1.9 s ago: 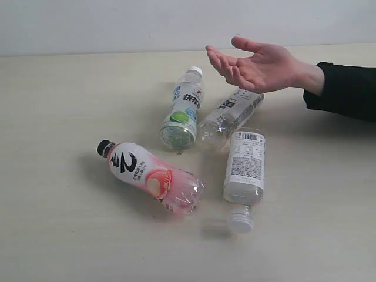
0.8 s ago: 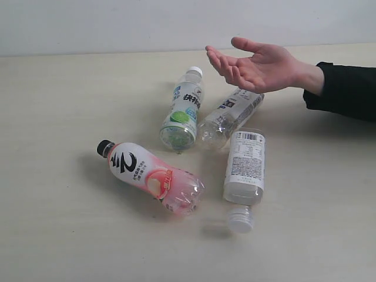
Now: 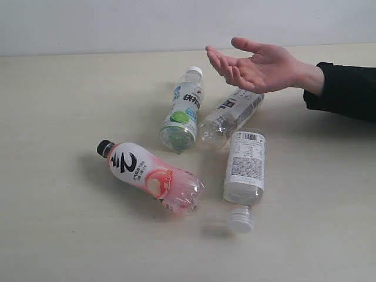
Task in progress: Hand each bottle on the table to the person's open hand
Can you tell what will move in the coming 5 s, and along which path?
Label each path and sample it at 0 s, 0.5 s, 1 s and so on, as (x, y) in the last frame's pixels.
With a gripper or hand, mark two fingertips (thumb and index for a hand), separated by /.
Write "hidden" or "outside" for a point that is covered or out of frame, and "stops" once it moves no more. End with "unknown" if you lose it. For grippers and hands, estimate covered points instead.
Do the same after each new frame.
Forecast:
wide clear bottle with white label: (244, 176) (244, 176) (244, 176) (244, 176) (244, 176) (244, 176) (244, 176) (256, 183) (281, 177) (299, 93) (283, 57)
person's hand: (231, 41)/(206, 47) (232, 41)/(206, 48) (231, 41)/(206, 47) (231, 41)/(206, 46) (231, 41)/(206, 46) (231, 41)/(206, 46) (231, 41)/(206, 47) (231, 42)/(205, 49) (230, 42)/(205, 49) (231, 43)/(205, 50) (241, 47)/(206, 54)
robot's right gripper: outside outside outside (281, 123)/(294, 122) (252, 142)/(299, 144) (237, 154)/(282, 156) (230, 152)/(278, 154) (228, 163)/(272, 164) (250, 172)/(284, 164) (278, 73)/(317, 60) (242, 33)/(274, 24)

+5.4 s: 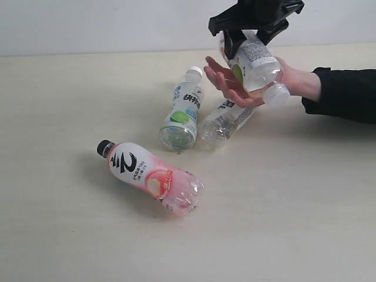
wide clear bottle with white label: (253, 65) (251, 65) (251, 65) (251, 62) (240, 63) (266, 35) (288, 13) hidden hidden hidden hidden
person's hand: (253, 52)/(206, 58) (253, 51)/(208, 56) (254, 49)/(209, 51) (253, 48)/(210, 50) (247, 47)/(206, 75) (292, 21)/(233, 47) (327, 1)/(254, 21) outside outside outside (251, 12)/(209, 28)
robot's right gripper: (230, 57)/(258, 49) (229, 59)/(257, 50) (226, 60)/(261, 49) (224, 51)/(269, 36) outside outside outside outside outside outside outside

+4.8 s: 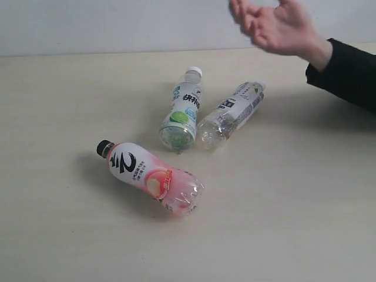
pink bottle with black cap: (152, 177) (152, 177) (152, 177) (152, 177) (152, 177) (145, 155) (138, 131) (154, 97) (262, 36) (253, 50) (251, 55)
person's hand: (276, 0)/(230, 0) (239, 20)/(199, 40) (237, 27)/(198, 42) (237, 27)/(199, 41) (238, 27)/(199, 41) (238, 27)/(199, 41) (238, 27)/(200, 41) (238, 27)/(200, 40) (239, 28)/(202, 38) (242, 30)/(205, 36) (244, 31)/(207, 36)
robot's right gripper: outside outside (217, 112)/(217, 112) (157, 161)/(169, 145) (152, 182)/(174, 153) (151, 199)/(174, 166) (154, 204)/(170, 181) (153, 102)/(178, 80) (248, 51)/(275, 45) (236, 72)/(261, 67) (227, 74)/(264, 66)

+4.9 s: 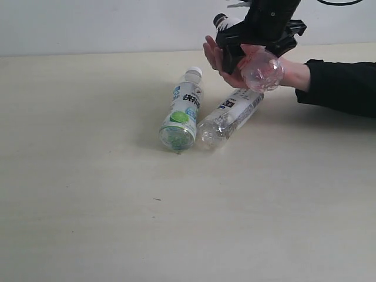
pink bottle with black cap: (251, 55) (249, 53) (263, 33) hidden hidden hidden hidden hidden hidden hidden hidden
person's hand: (244, 31)/(207, 36) (248, 31)/(211, 33) (263, 5)/(227, 9) outside outside outside outside outside outside (236, 18)/(200, 32) (235, 19)/(201, 30)
robot's right gripper: (228, 74)/(264, 67) (245, 34)/(288, 21) outside outside outside (372, 134)/(372, 134) outside outside outside outside outside

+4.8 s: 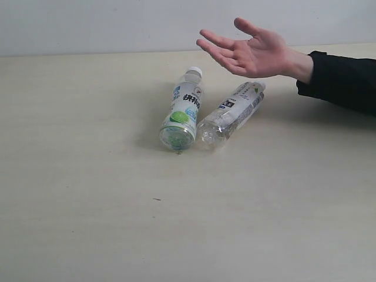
person's hand: (235, 19)/(200, 31) (235, 19)/(201, 30) (235, 19)/(202, 28) (234, 20)/(203, 26) (234, 20)/(204, 24) (235, 18)/(204, 22) (235, 18)/(204, 22) (235, 19)/(204, 22) (234, 21)/(204, 22) (234, 22)/(204, 24) (236, 25)/(204, 26)
robot's right gripper: outside outside outside outside (339, 115)/(339, 115) (274, 109)/(274, 109) (221, 64)/(225, 64) outside (289, 2)/outside (197, 65)/(216, 62) (169, 86)/(205, 85)

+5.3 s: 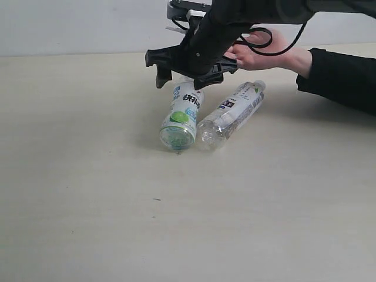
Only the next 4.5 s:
bottle with green lime label: (183, 110) (183, 110) (182, 110) (178, 110) (177, 110) (175, 110) (172, 113) (168, 96) (228, 45) (260, 43)
person's hand: (236, 27)/(204, 27) (235, 28)/(204, 29) (235, 29)/(203, 31) (235, 30)/(203, 32) (235, 30)/(203, 33) (234, 31)/(203, 33) (234, 31)/(202, 33) (233, 31)/(202, 33) (233, 30)/(202, 34) (236, 31)/(204, 37)
robot's right gripper: (159, 86)/(194, 88) (167, 100)/(200, 101) (167, 102)/(200, 103) (162, 105)/(195, 104) (165, 113)/(197, 107) (159, 113)/(190, 107) (156, 116)/(181, 113) (150, 101)/(176, 97) (188, 19)/(218, 17) (235, 54)/(261, 54)

